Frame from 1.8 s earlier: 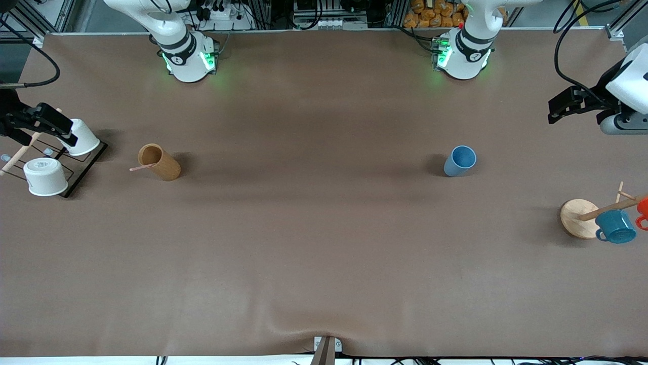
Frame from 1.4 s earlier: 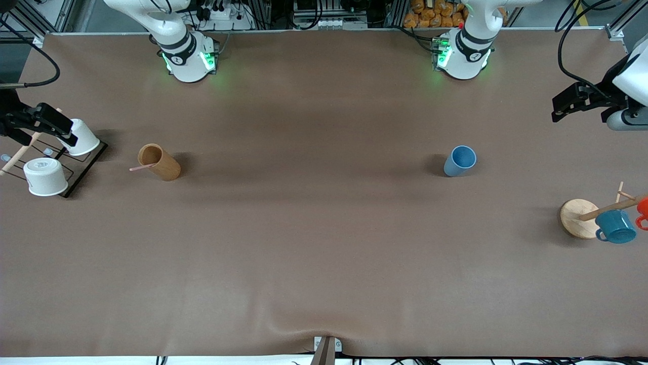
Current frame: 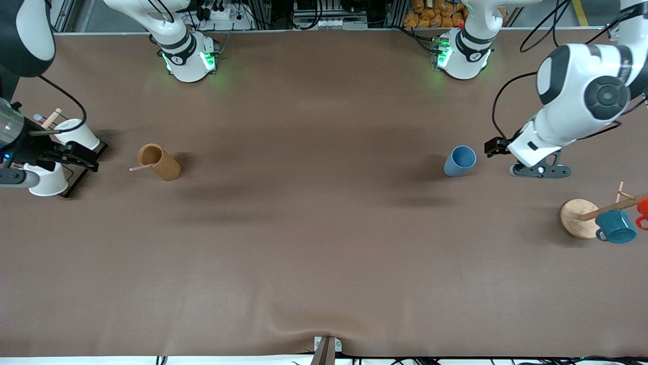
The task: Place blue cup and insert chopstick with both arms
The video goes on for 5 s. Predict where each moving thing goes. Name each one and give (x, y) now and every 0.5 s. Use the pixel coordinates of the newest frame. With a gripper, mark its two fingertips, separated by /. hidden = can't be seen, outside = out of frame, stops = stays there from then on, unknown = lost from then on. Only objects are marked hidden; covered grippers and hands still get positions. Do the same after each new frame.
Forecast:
blue cup: (460, 161) (460, 161) (460, 161) (460, 161) (459, 163) (413, 159) (365, 154) (339, 152) (321, 151) stops
pink chopstick: (150, 165) (150, 165) (150, 165) (150, 165) (150, 165) (150, 165) (150, 165) (149, 165) (148, 162) (142, 152) (176, 153)
robot's left gripper: (490, 155)/(523, 156) (475, 158)/(505, 159) (469, 160)/(496, 161) (467, 162)/(488, 163) (470, 164)/(476, 164) (436, 163)/(437, 163) (374, 152)/(376, 152) (339, 146)/(341, 146) (330, 149)/(334, 148) (327, 156)/(350, 152) (381, 168)/(413, 160)
robot's right gripper: (55, 168)/(95, 169) (71, 174)/(108, 173) (110, 170)/(132, 175) (116, 171)/(134, 176) (128, 166)/(140, 169) (129, 166)/(139, 169) (131, 168)/(137, 170) (128, 169)/(130, 169) (127, 165)/(129, 166) (111, 151)/(114, 151) (122, 142)/(126, 143)

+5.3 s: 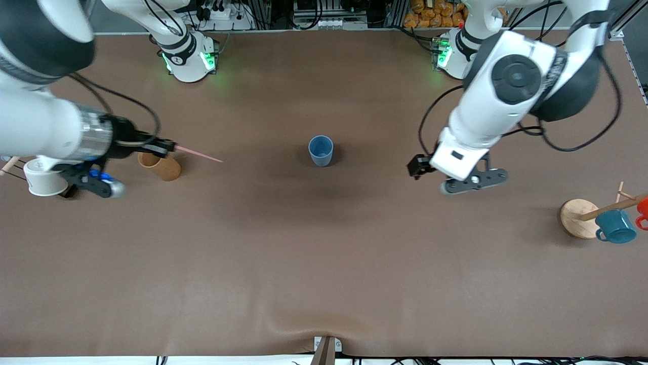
pink chopstick: (196, 153) (274, 154) (303, 148) (316, 145) (317, 150) stops
robot's left gripper: (417, 176)/(452, 169) (451, 176)/(487, 171) (475, 175)/(513, 173) (499, 170)/(538, 167) (512, 162)/(554, 160) (537, 151)/(581, 150) (537, 138)/(580, 136) (541, 131)/(584, 129) (545, 127)/(589, 126) stops
robot's right gripper: (175, 145)/(178, 146) (262, 145)/(265, 147) (287, 140)/(290, 142) (303, 137)/(305, 138) (296, 140)/(310, 152) (238, 160)/(259, 185) (166, 171)/(194, 187) (65, 172)/(99, 176) (29, 134)/(66, 137) (21, 131)/(60, 134) (20, 134)/(59, 136)

